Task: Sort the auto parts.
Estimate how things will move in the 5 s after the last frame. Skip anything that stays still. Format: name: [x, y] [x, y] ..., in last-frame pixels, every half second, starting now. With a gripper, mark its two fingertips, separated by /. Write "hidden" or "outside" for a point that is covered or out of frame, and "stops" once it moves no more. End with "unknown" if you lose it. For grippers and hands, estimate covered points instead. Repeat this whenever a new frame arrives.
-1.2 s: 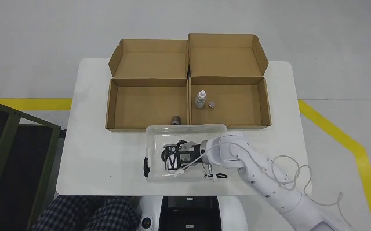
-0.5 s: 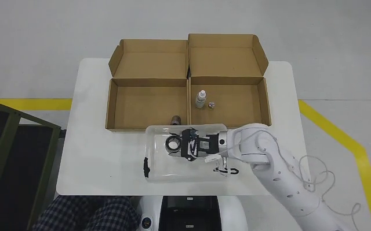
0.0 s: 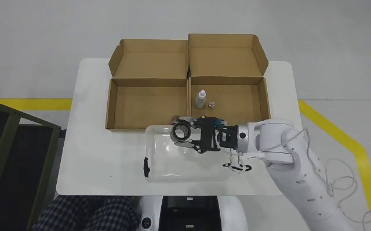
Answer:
dark metal cylindrical sleeve: [180, 132] [190, 120] [197, 115] [197, 114] [190, 117] [173, 112] [168, 100] [168, 100] [168, 102] [168, 103] [168, 105]
robot's right gripper: [175, 145]/[178, 122] [183, 133]/[188, 109] [191, 128]/[196, 102] [194, 125]/[200, 99] [183, 130]/[188, 105] [167, 123]/[172, 104] [161, 109]/[169, 94] [161, 104]/[169, 91] [160, 105]/[168, 92] [161, 110]/[168, 97] [155, 108]/[171, 78]

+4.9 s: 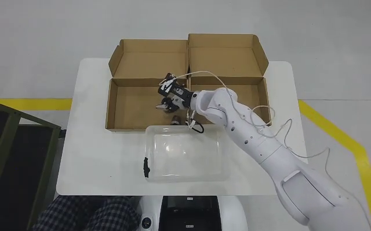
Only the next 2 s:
robot's right gripper: [156, 110]/[171, 83] [166, 106]/[187, 70] [203, 112]/[228, 80] [231, 116]/[259, 87] [260, 123]/[294, 99]

